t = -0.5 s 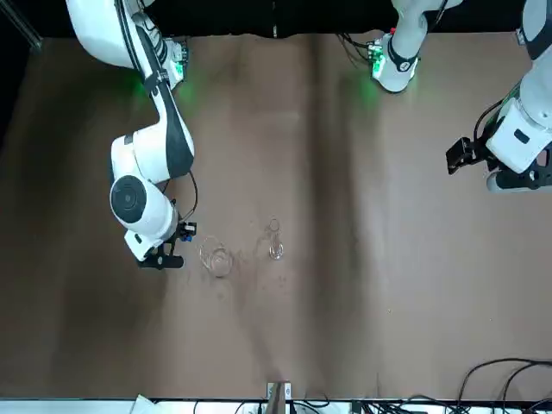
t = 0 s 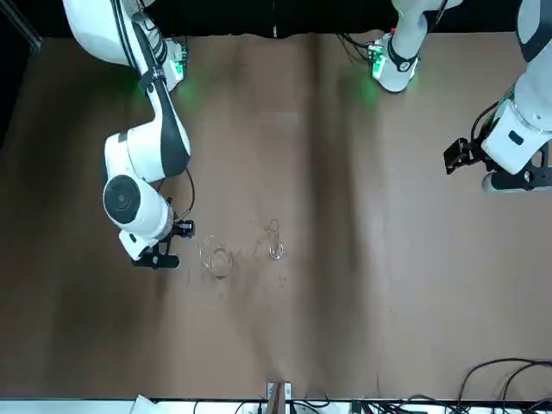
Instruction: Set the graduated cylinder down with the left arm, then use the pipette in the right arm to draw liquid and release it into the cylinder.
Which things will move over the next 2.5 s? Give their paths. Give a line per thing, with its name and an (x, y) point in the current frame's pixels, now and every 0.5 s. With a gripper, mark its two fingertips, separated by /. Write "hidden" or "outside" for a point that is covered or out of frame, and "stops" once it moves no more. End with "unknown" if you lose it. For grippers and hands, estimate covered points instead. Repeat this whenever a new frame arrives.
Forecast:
left gripper: (194, 223)/(193, 235) (167, 201)/(167, 215) (145, 180)/(145, 196) (125, 164)/(127, 181) (98, 154)/(102, 170) (85, 150)/(89, 168)

